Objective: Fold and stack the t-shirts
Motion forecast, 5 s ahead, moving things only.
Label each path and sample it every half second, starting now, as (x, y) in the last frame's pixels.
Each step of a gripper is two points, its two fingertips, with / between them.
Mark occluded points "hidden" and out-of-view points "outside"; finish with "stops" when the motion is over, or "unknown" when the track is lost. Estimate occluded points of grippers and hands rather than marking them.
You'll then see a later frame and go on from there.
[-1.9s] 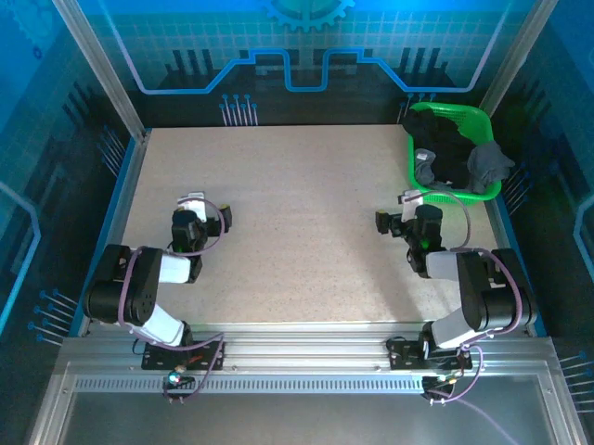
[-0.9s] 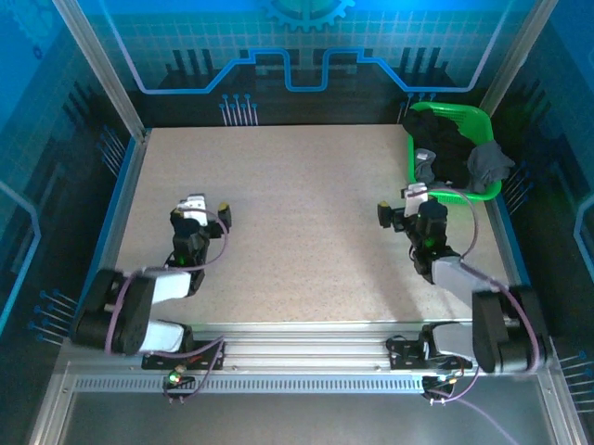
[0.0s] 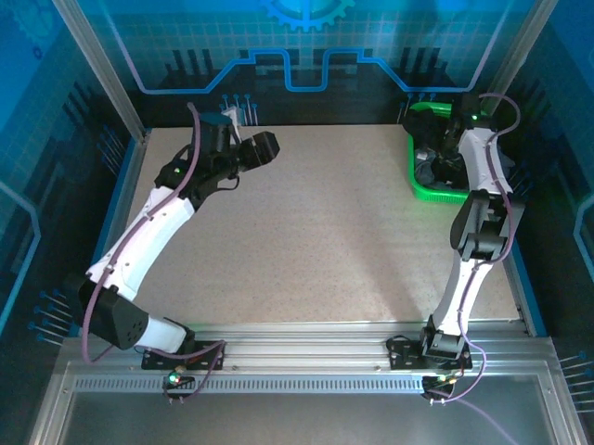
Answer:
black t-shirt: (443, 146) (443, 146) (442, 146) (441, 146) (440, 146) (389, 123) (305, 200) (287, 220) (287, 220) (293, 215) (303, 216)
robot's left gripper: (251, 151)/(273, 143) (254, 166)/(272, 159) (254, 164)/(270, 158) (263, 164)/(275, 159) (267, 163)/(278, 158) (252, 162)/(266, 155) (239, 175)/(253, 168) (295, 248)/(313, 244) (287, 256)/(287, 256) (249, 245)/(265, 238) (268, 254)/(286, 239)
robot's right gripper: (427, 151)/(447, 161) (422, 139)/(439, 151) (426, 145)/(426, 145) (452, 104)/(452, 104) (443, 110)/(443, 110) (413, 48)/(413, 48) (273, 167)/(292, 166) (334, 179)/(352, 180) (322, 209)/(322, 209) (339, 170)/(339, 170) (354, 172)/(354, 172)

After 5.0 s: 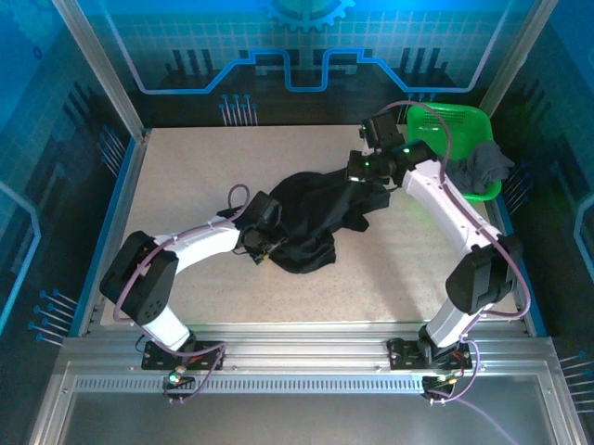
black t-shirt: (303, 216) (316, 212) (321, 172) (313, 169) (300, 181) (285, 197) (270, 213) (267, 217) (266, 217) (266, 218) (260, 220)
robot's left gripper: (267, 254)/(286, 240) (281, 238)/(282, 237) (242, 163)/(242, 163) (202, 134)/(202, 134) (204, 111)/(217, 99) (223, 218)/(235, 207) (220, 233)/(234, 221) (224, 244)/(238, 233) (234, 225)/(234, 225) (209, 215)/(209, 215) (188, 209)/(188, 208)
robot's right gripper: (354, 172)/(354, 172) (363, 169)/(363, 169) (386, 125)/(386, 125) (410, 116)/(410, 116) (360, 128)/(373, 132) (347, 198)/(361, 203) (342, 217)/(359, 222) (355, 224)/(371, 234) (364, 229)/(377, 241) (358, 220)/(371, 231) (351, 205)/(361, 221)

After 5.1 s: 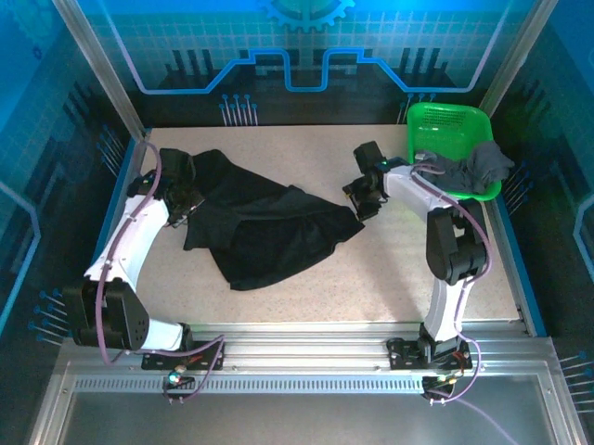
black t-shirt: (258, 221) (258, 221) (258, 221) (258, 220) (273, 184) (277, 81) (294, 168) (299, 197) (303, 211) (303, 211) (305, 197)
robot's left gripper: (188, 208)/(188, 208) (189, 207)/(189, 207) (191, 206)/(191, 205) (192, 195)/(192, 195) (188, 113)/(188, 112) outside (244, 200)/(244, 200) (235, 248)/(243, 239) (205, 262)/(218, 246) (213, 243)/(214, 242) (201, 207)/(214, 195)
robot's right gripper: (349, 199)/(358, 215) (356, 214)/(357, 231) (352, 215)/(352, 232) (355, 222)/(355, 222) (366, 136)/(366, 136) (417, 10)/(417, 10) (399, 174)/(399, 174) (408, 236)/(408, 236) (415, 239)/(415, 240) (413, 243)/(413, 243) (405, 235)/(405, 235)

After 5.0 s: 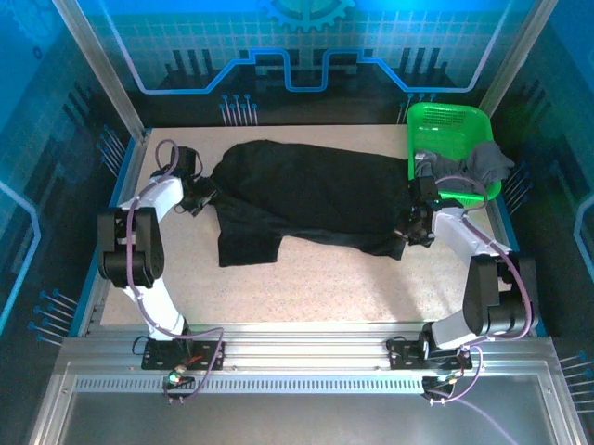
black t-shirt: (305, 197) (305, 197) (305, 197) (305, 197) (305, 194) (301, 174) (282, 133) (286, 99) (290, 65) (288, 156) (287, 212)
robot's left gripper: (202, 207)/(214, 194) (211, 255)/(227, 245) (216, 252)/(228, 245) (201, 210)/(212, 197) (215, 199)/(215, 199) (196, 146)/(196, 146) (131, 89)/(131, 88) (148, 66)/(148, 65) (126, 9)/(126, 9) (173, 198)/(172, 177) (213, 239)/(219, 227)
robot's right gripper: (405, 235)/(405, 235) (403, 235)/(403, 235) (403, 233)/(403, 233) (400, 231)/(401, 231) (400, 230)/(400, 230) (408, 167)/(408, 167) (461, 117)/(462, 117) (428, 79)/(428, 79) (448, 8)/(449, 8) (420, 176)/(433, 188) (390, 209)/(400, 214)

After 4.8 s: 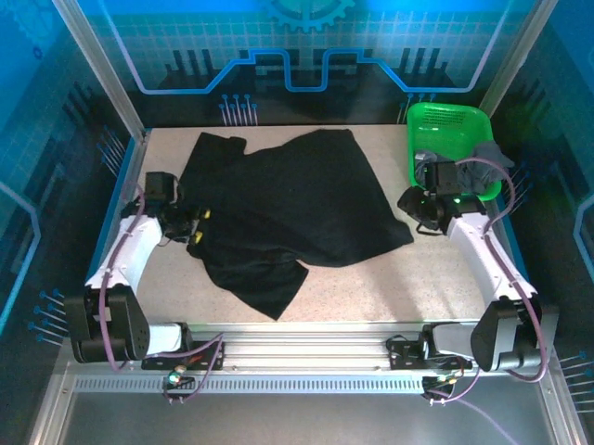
robot's left gripper: (200, 232)/(206, 217) (212, 248)/(216, 242) (209, 258)/(213, 252) (193, 260)/(197, 253) (184, 223)/(193, 211) (202, 280)/(212, 266) (221, 291)/(221, 291) (216, 300)/(216, 300) (218, 311)/(218, 310) (221, 306)/(222, 306) (228, 235)/(228, 235)
robot's right gripper: (406, 203)/(419, 212) (369, 225)/(376, 227) (364, 217)/(371, 218) (370, 212)/(377, 213) (367, 208)/(375, 210) (381, 222)/(395, 227) (391, 244)/(405, 252) (392, 249)/(402, 255) (398, 246)/(399, 246) (408, 260)/(408, 260) (399, 224)/(399, 224)

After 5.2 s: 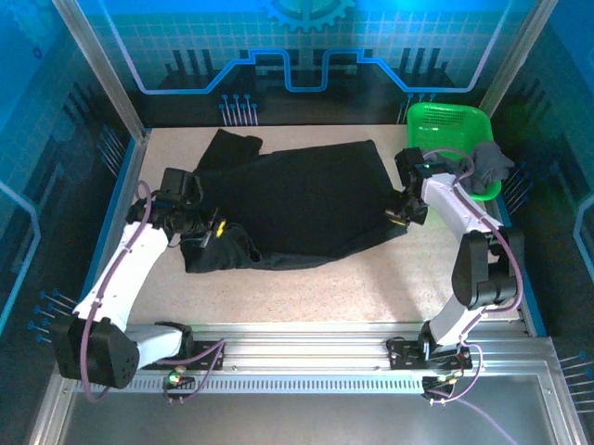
robot's left gripper: (222, 227)/(222, 227) (209, 219)/(209, 219) (209, 204)/(209, 204) (211, 208)/(211, 207) (197, 213)/(209, 199) (205, 261)/(210, 253) (193, 257)/(198, 251) (184, 264)/(189, 258) (180, 242)/(193, 228) (223, 255)/(230, 240) (235, 229)/(236, 229)
robot's right gripper: (397, 221)/(397, 221) (394, 209)/(394, 209) (393, 205)/(393, 205) (391, 204)/(391, 204) (388, 202)/(403, 207) (393, 224)/(397, 225) (392, 227)/(398, 229) (402, 260)/(409, 262) (377, 240)/(394, 244) (331, 217)/(346, 221) (334, 216)/(349, 219)

